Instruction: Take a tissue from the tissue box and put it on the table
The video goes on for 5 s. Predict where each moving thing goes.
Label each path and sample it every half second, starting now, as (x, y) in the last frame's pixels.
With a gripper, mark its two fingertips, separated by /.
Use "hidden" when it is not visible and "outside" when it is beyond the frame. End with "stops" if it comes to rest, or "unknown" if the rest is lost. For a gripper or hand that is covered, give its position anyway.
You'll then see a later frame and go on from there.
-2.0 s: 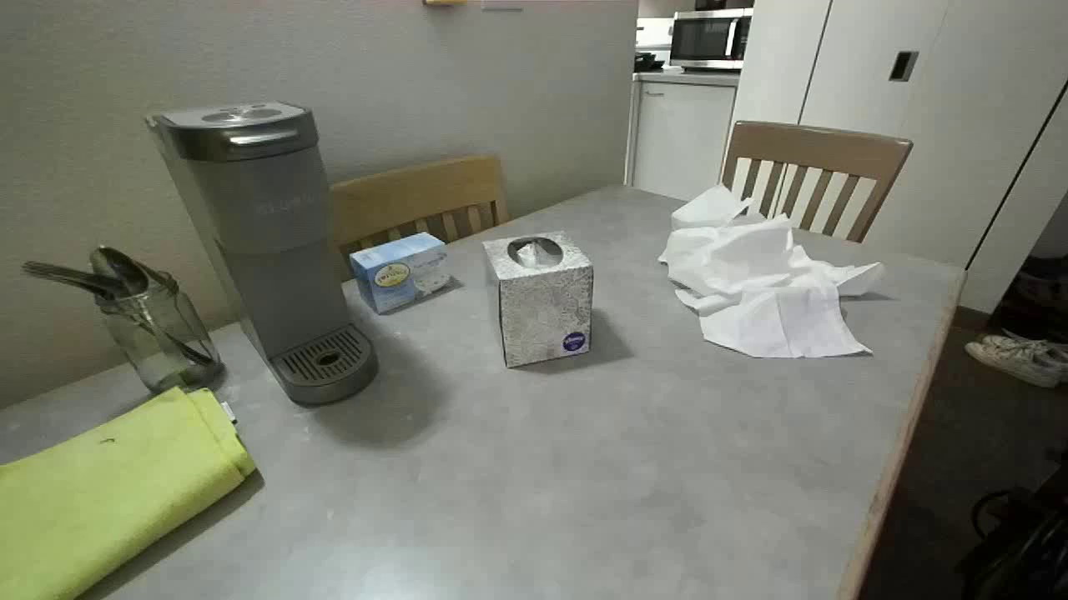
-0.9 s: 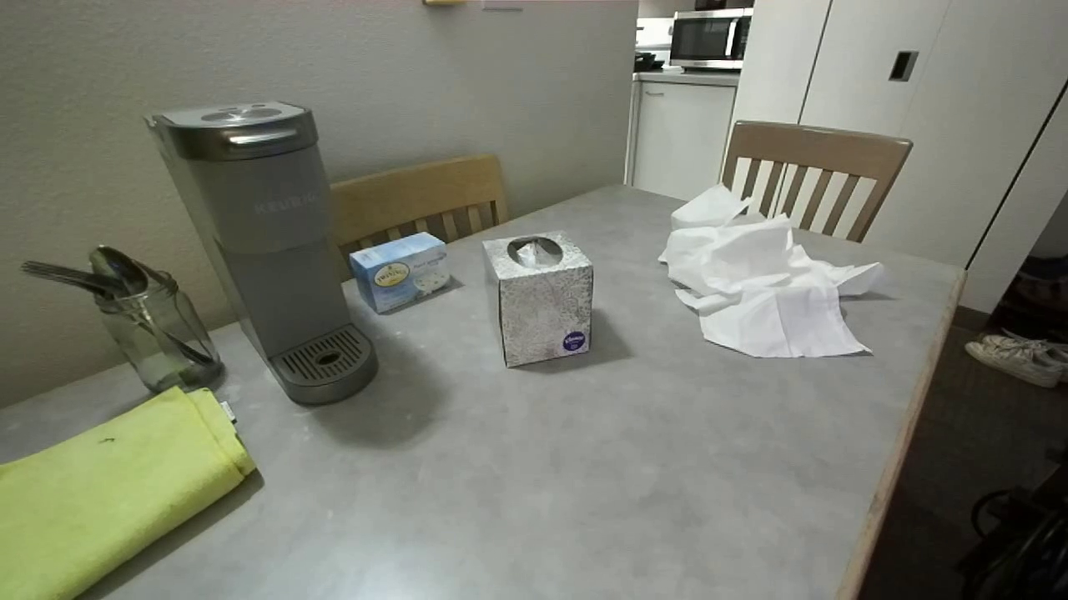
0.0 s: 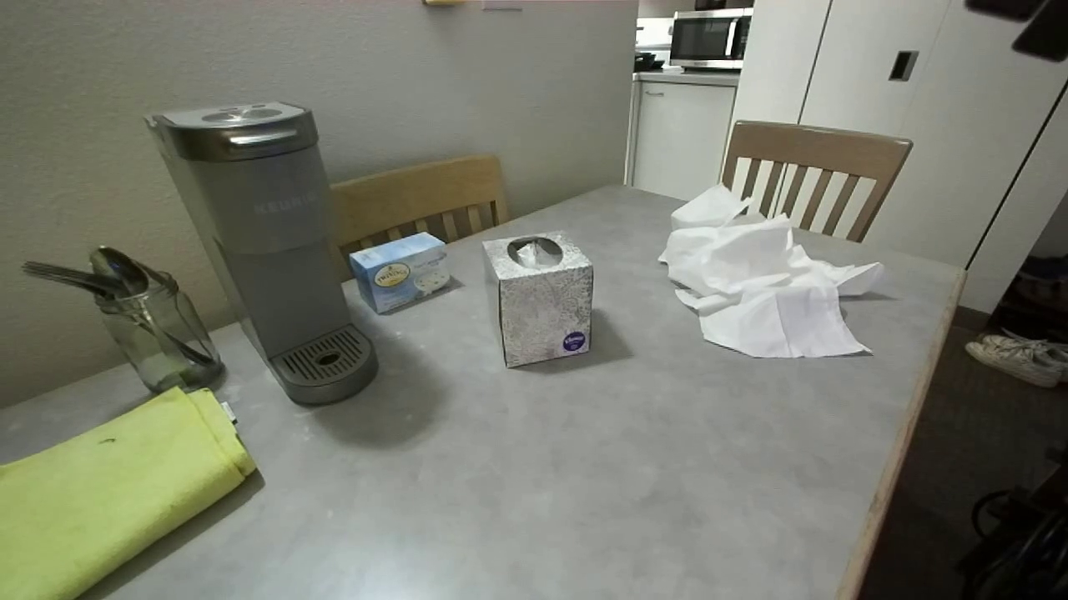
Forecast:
gripper: (1028, 46)/(995, 9) (834, 84)/(773, 71) (765, 96)/(697, 83) (761, 100)/(694, 92) (685, 112)/(621, 117) (625, 141)/(558, 144) (608, 160)/(541, 163) (637, 189)/(564, 193) (607, 196)/(536, 198) (555, 201)/(488, 201) (530, 212)/(464, 208)

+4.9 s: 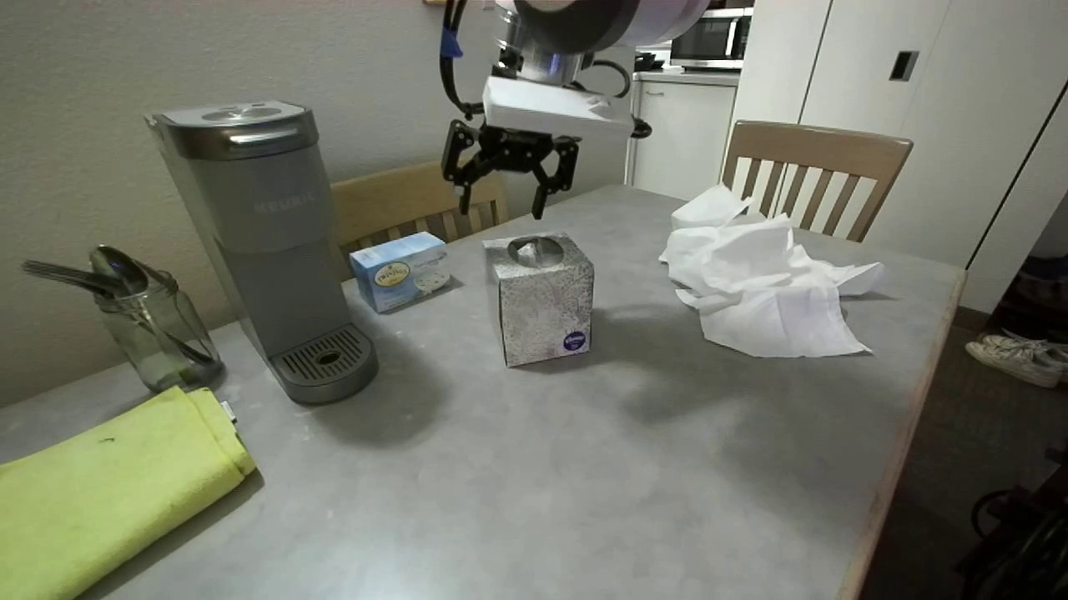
silver tissue box: (539, 298) (539, 298) (539, 298) (540, 298) (541, 298) (542, 300) (542, 300) (542, 300) (542, 300) (534, 296) (507, 278)
white tissue: (534, 257) (534, 257) (534, 257) (535, 257) (536, 258) (537, 260) (539, 261) (539, 261) (530, 247) (512, 213) (486, 175)
gripper: (533, 214)/(467, 210) (528, 208)/(462, 205) (539, 213)/(473, 211) (527, 218)/(494, 218) (548, 255)/(520, 256) (551, 262)/(536, 263) (548, 274)/(548, 274) (541, 262)/(540, 262) (516, 221)/(516, 221) (501, 160)/(501, 160) (492, 95)/(491, 95)

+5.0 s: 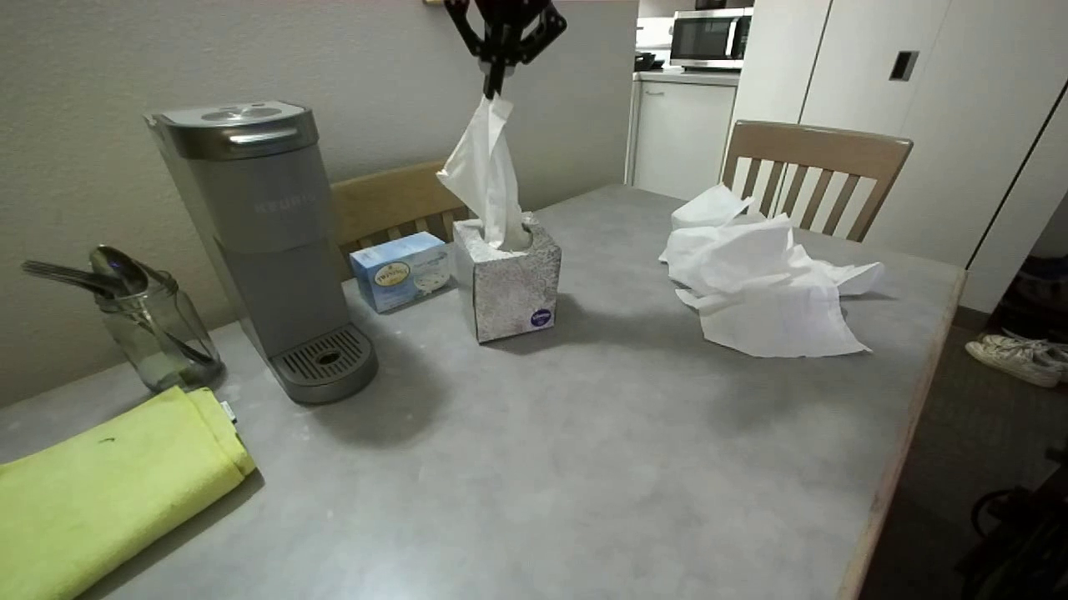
silver tissue box: (507, 278) (496, 255) (507, 231) (528, 221) (545, 239) (563, 257) (577, 276) (590, 297) (572, 300) stops
white tissue: (486, 175) (481, 135) (493, 103) (515, 87) (537, 95) (560, 102) (584, 99) (609, 87) (621, 40) (641, 48) (670, 103)
gripper: (492, 95)/(491, 95) (489, 43)/(488, 43) outside outside outside outside outside outside outside outside outside

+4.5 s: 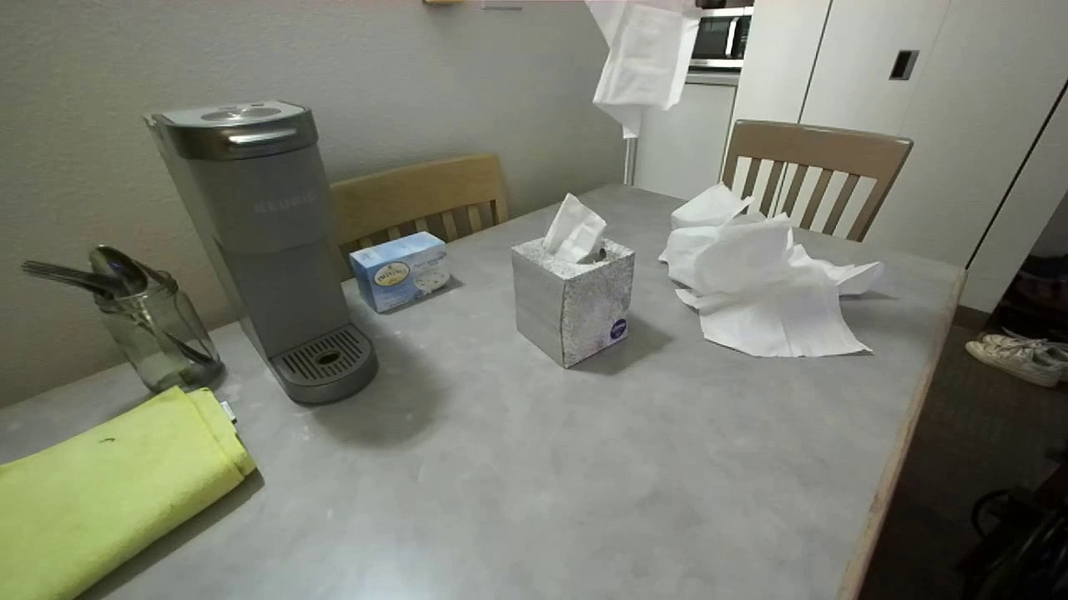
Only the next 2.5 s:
white tissue: (643, 48) (672, 107) (702, 165) (693, 212) (668, 225) (661, 226)
gripper: outside outside (746, 74)/(745, 74) (742, 199)/(736, 201) (745, 193)/(717, 198) (759, 121)/(714, 120)

